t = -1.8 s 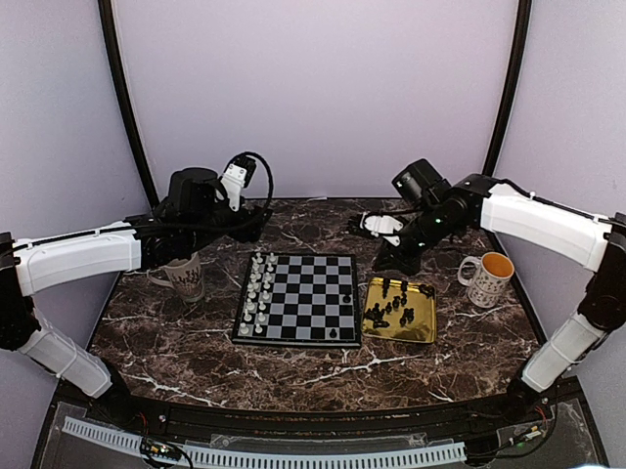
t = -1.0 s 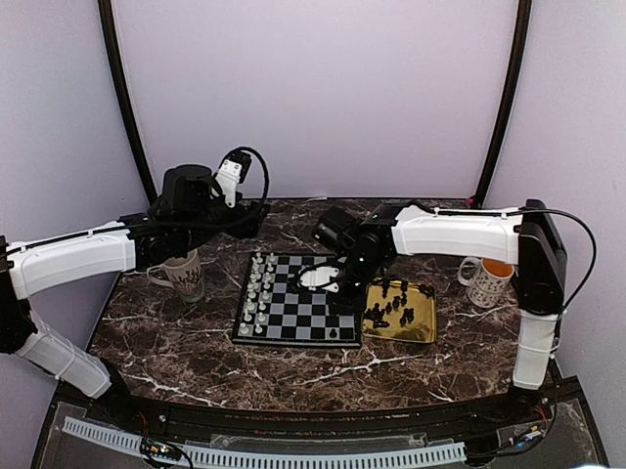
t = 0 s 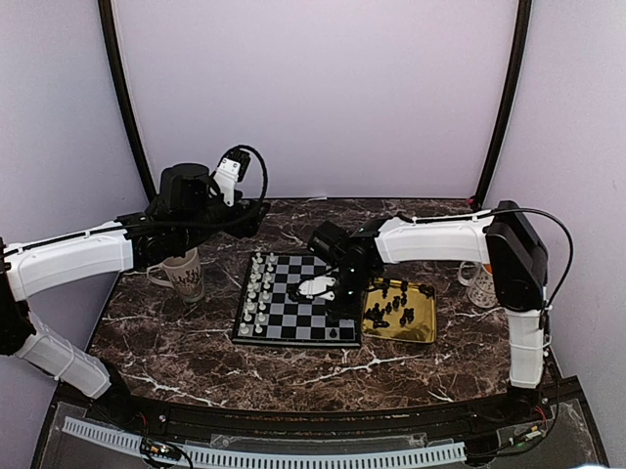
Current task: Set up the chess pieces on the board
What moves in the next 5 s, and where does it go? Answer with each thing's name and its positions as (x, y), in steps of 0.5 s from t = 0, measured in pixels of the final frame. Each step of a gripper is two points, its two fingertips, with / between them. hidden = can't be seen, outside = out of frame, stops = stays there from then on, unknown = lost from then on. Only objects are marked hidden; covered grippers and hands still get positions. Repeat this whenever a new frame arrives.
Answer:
black pawn: (411, 315) (411, 315) (411, 315) (411, 315) (411, 315) (411, 315) (411, 315) (411, 315) (412, 314) (412, 305) (379, 288)
robot's left gripper: (241, 195)/(268, 206) (241, 195)/(269, 206) (242, 195)/(269, 206) (242, 195)/(269, 206) (267, 215)/(300, 231) (274, 225)/(305, 247) (276, 225)/(305, 246) (276, 227)/(305, 247) (277, 230)/(305, 251) (278, 230)/(306, 250) (260, 221)/(292, 237)
robot's right gripper: (333, 319)/(333, 316) (333, 320)/(333, 317) (333, 321)/(333, 316) (353, 300)/(355, 293) (415, 295)/(418, 289) (413, 301)/(416, 296) (413, 314)/(416, 308) (413, 317)/(414, 313) (411, 316)/(412, 315) (414, 311)/(414, 310) (379, 264)/(379, 263)

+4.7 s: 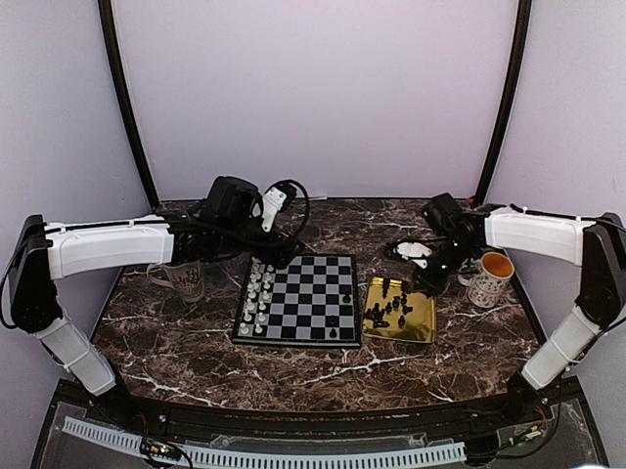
black pawn: (412, 290) (357, 286) (333, 306) stops
robot's left gripper: (274, 227)/(303, 247) (252, 216)/(285, 230) (250, 210)/(283, 223) (250, 210)/(283, 223) (251, 210)/(284, 223) (252, 211)/(285, 224) (253, 211)/(285, 225) stops
robot's right gripper: (411, 290)/(412, 289) (356, 284)/(356, 283) (335, 307)/(335, 306) (333, 308)/(333, 307) (335, 308)/(335, 306) (334, 310)/(335, 305) (332, 309)/(332, 307) (333, 310)/(333, 308) (334, 307)/(335, 301) (375, 284)/(377, 278) (401, 309)/(404, 302)

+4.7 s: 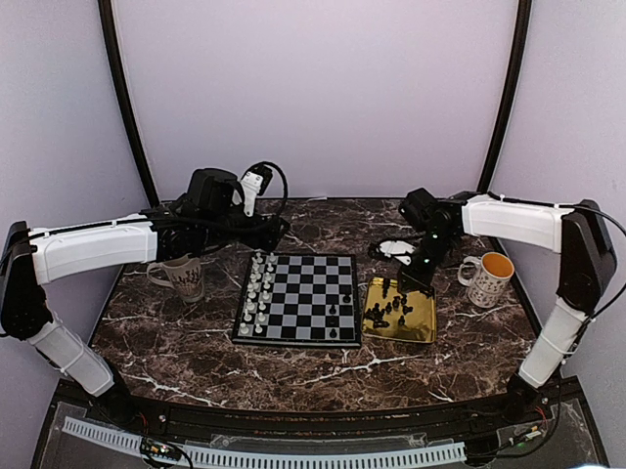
black pawn: (402, 321) (402, 321) (402, 321) (401, 314) (394, 290) (360, 288) (331, 288) (331, 296) stops
robot's left gripper: (256, 213)/(288, 226) (258, 214)/(289, 227) (259, 215)/(290, 229) (260, 217)/(291, 231) (260, 217)/(291, 231) (252, 213)/(284, 225) (242, 201)/(276, 212) stops
robot's right gripper: (400, 292)/(402, 287) (398, 313)/(400, 305) (400, 322)/(403, 315) (403, 322)/(403, 320) (391, 291)/(391, 290) (350, 271)/(351, 269) (331, 291)/(332, 289) (332, 298)/(333, 296) (333, 301)/(334, 296) (341, 295)/(342, 288) (390, 296)/(393, 290)

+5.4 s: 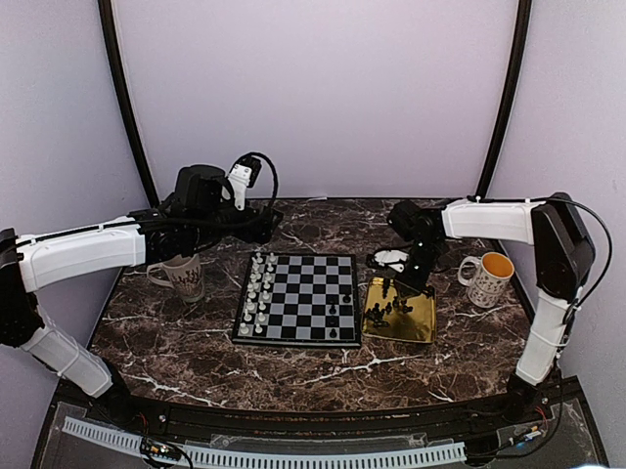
black pawn: (403, 300) (403, 300) (403, 300) (397, 290) (380, 284) (356, 286) (333, 287) stops
robot's left gripper: (249, 204)/(281, 216) (250, 205)/(282, 217) (250, 205)/(283, 217) (252, 207)/(284, 219) (235, 194)/(270, 207) (236, 192)/(270, 206) (238, 193)/(272, 207) (238, 193)/(273, 207) (240, 194)/(274, 208) (258, 213)/(292, 230) (323, 224)/(351, 255)
robot's right gripper: (401, 298)/(404, 292) (405, 295)/(408, 290) (405, 300)/(406, 298) (408, 286)/(408, 285) (344, 276)/(345, 274) (337, 288)/(337, 287) (332, 289)/(333, 287) (333, 290)/(334, 287) (334, 292)/(338, 282) (365, 239)/(384, 207) (422, 253)/(447, 228)

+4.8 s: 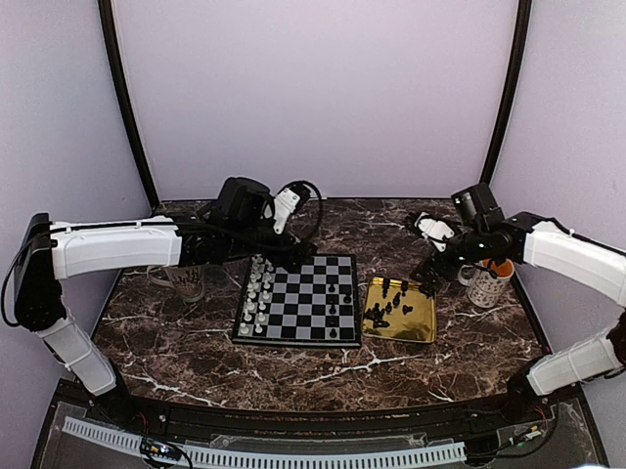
black rook: (377, 310) (377, 310) (377, 310) (377, 310) (377, 310) (377, 308) (368, 301) (344, 318) (348, 322) (349, 324) (348, 329)
robot's left gripper: (285, 226)/(316, 250) (356, 247)/(372, 267) (387, 283)/(393, 294) (377, 299)/(382, 309) (373, 304)/(378, 312) (377, 303)/(379, 307) (380, 291)/(382, 294) (350, 313)/(351, 317) (352, 316)/(353, 319) (352, 318)/(353, 321) (348, 328)/(349, 332)
robot's right gripper: (410, 275)/(431, 245) (423, 243)/(449, 221) (444, 235)/(477, 216) (447, 237)/(480, 218) (444, 241)/(476, 221) (443, 241)/(475, 221) (443, 242)/(475, 221) (441, 244)/(472, 224) (439, 250)/(469, 229) stops

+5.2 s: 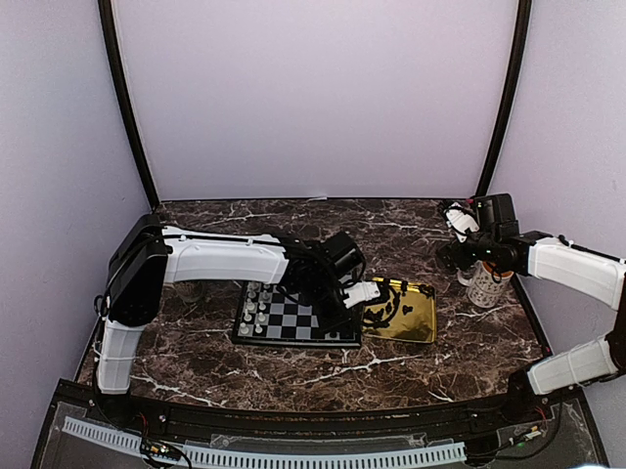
robot's left gripper: (349, 329)/(350, 332) (348, 329)/(350, 332) (348, 325)/(350, 332) (349, 327)/(351, 333) (349, 328)/(350, 333) (349, 321)/(353, 332) (320, 239)/(343, 278) (254, 218)/(289, 238) (255, 220)/(288, 239) (258, 221)/(289, 241) (259, 224)/(289, 244)
robot's right gripper: (438, 253)/(468, 231) (438, 253)/(468, 231) (438, 255)/(467, 233) (438, 255)/(467, 233) (437, 256)/(466, 233) (433, 258)/(461, 235) (424, 239)/(437, 219) (403, 277)/(409, 267) (395, 296)/(401, 285) (398, 300)/(402, 293) (398, 295)/(398, 294)

